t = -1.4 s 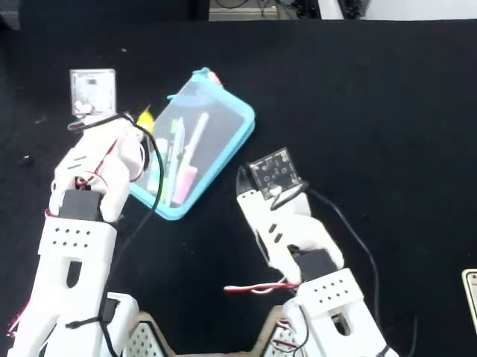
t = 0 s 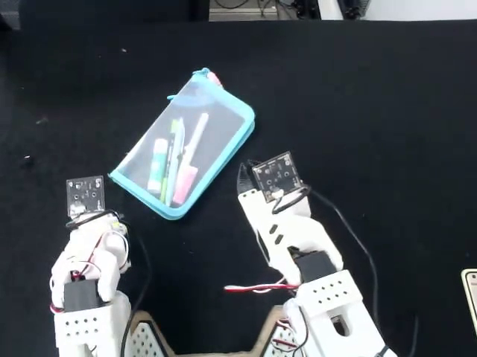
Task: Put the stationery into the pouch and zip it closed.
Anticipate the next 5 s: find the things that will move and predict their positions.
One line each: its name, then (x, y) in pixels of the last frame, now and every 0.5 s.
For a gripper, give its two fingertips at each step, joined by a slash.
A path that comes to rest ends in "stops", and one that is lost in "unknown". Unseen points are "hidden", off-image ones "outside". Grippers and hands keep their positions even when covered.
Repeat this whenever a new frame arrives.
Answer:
left gripper: (100, 211)/(109, 210) (102, 231)/(110, 230) stops
right gripper: (241, 163)/(249, 160) (255, 184)/(262, 182) (283, 206)/(290, 205) (284, 227)/(291, 226) (283, 234)/(290, 233) stops

